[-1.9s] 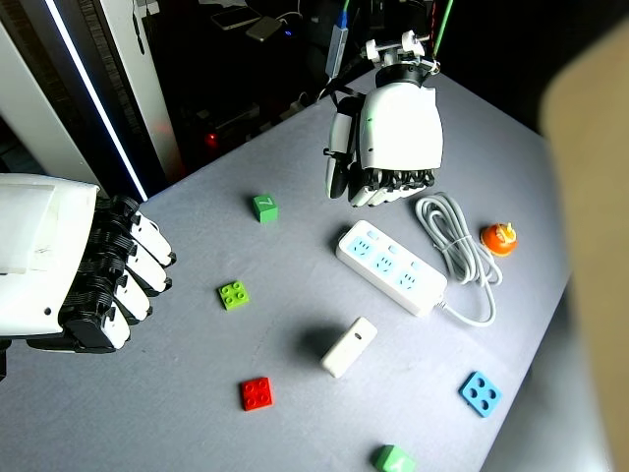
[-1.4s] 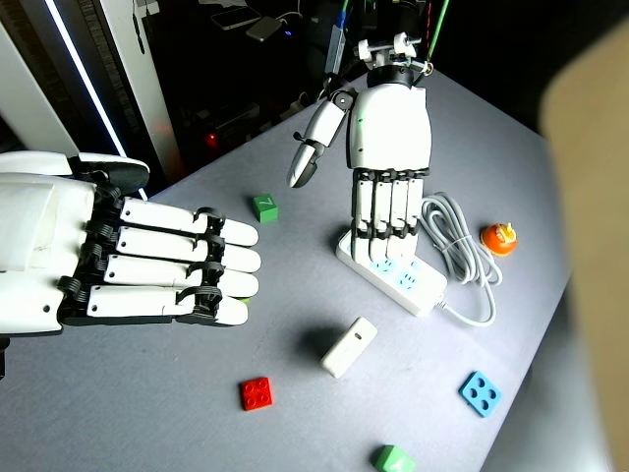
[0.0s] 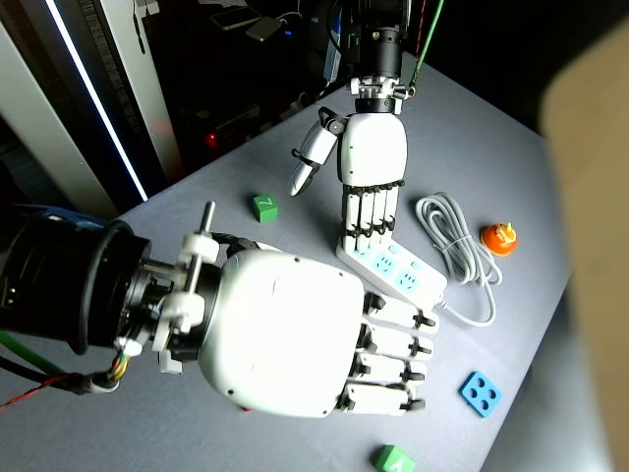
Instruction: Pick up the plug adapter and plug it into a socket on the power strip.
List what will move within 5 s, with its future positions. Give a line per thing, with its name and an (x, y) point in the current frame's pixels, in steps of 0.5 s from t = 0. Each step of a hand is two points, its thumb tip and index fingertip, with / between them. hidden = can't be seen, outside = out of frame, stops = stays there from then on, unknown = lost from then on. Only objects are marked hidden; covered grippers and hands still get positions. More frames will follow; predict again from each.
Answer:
white plug adapter: hidden hidden (349, 347) (349, 347) (349, 347) (349, 347) (349, 347) (349, 347) (348, 346) (343, 341) (337, 337)
left robot hand: (316, 282)/(434, 324) (333, 303)/(426, 342) (340, 319)/(416, 356) (334, 326)/(404, 363) (331, 331)/(395, 368) (334, 333)/(400, 366) (343, 327)/(407, 357) (345, 327)/(408, 358) (343, 326)/(402, 355) (336, 328)/(378, 349) (330, 327)/(361, 345)
right robot hand: (293, 194)/(349, 253) (289, 191)/(345, 250) (285, 188)/(342, 247) stops

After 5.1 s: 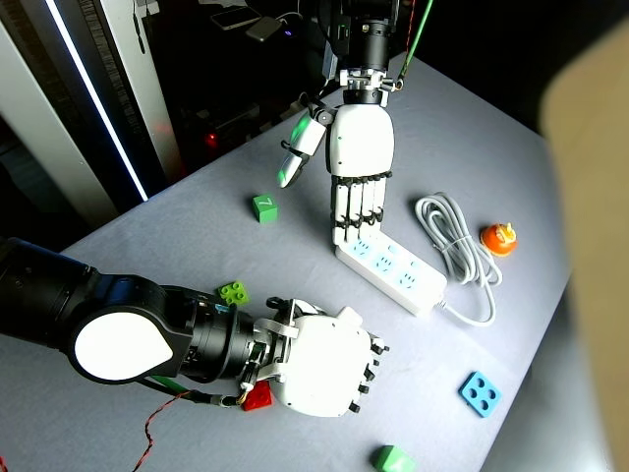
white plug adapter: (335, 336) (349, 355) hidden hidden hidden (367, 285) (405, 269) (412, 277) (417, 274) (422, 272) (417, 277)
left robot hand: (329, 326)/(358, 344) (341, 341)/(372, 364) (347, 302)/(380, 321) (356, 267)/(389, 284) (374, 248)/(407, 267) (367, 261)/(397, 278) (405, 244)/(436, 263) (412, 254)/(441, 273) (417, 253)/(445, 271) (422, 251)/(449, 269) (417, 256)/(445, 274)

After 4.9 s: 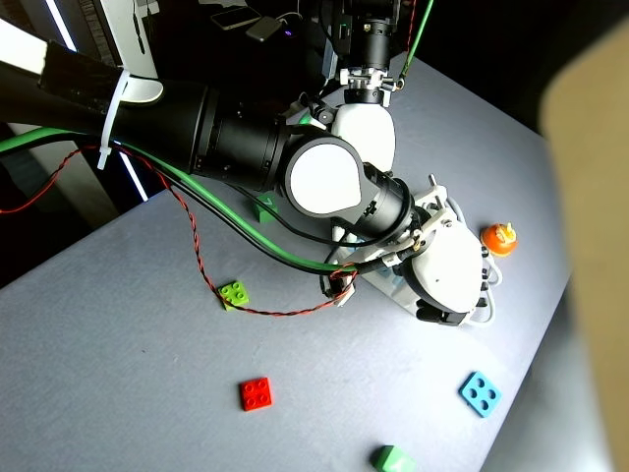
left robot hand: (417, 257)/(444, 274) (418, 256)/(446, 274) (419, 256)/(446, 273) (414, 258)/(441, 275) (416, 256)/(443, 273) (415, 256)/(442, 273) (416, 258)/(443, 275) (416, 258)/(443, 275) (414, 257)/(443, 275) (409, 255)/(448, 275) (402, 249)/(463, 270)

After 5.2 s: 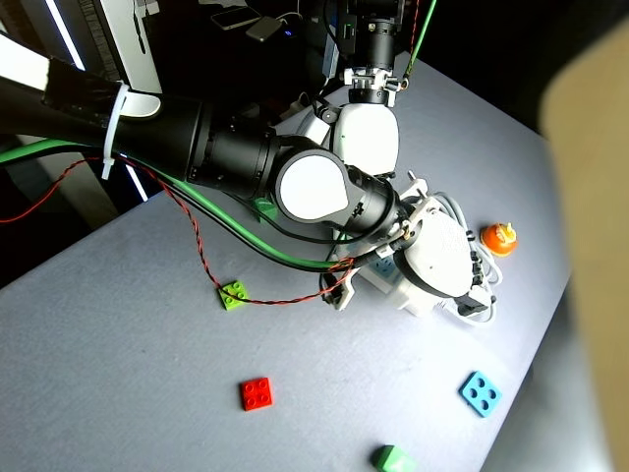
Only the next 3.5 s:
left robot hand: (398, 246)/(470, 268) (409, 238)/(490, 264) (364, 227)/(448, 253) (264, 202)/(357, 248) (219, 200)/(315, 250) (181, 200)/(279, 252) (176, 204)/(233, 245) (173, 211)/(207, 237)
right robot hand: (285, 185)/(342, 244) (302, 191)/(362, 249) (317, 183)/(377, 242) (335, 184)/(397, 240) (349, 180)/(422, 242) (363, 176)/(447, 245) (369, 176)/(405, 207) (372, 175)/(403, 181)

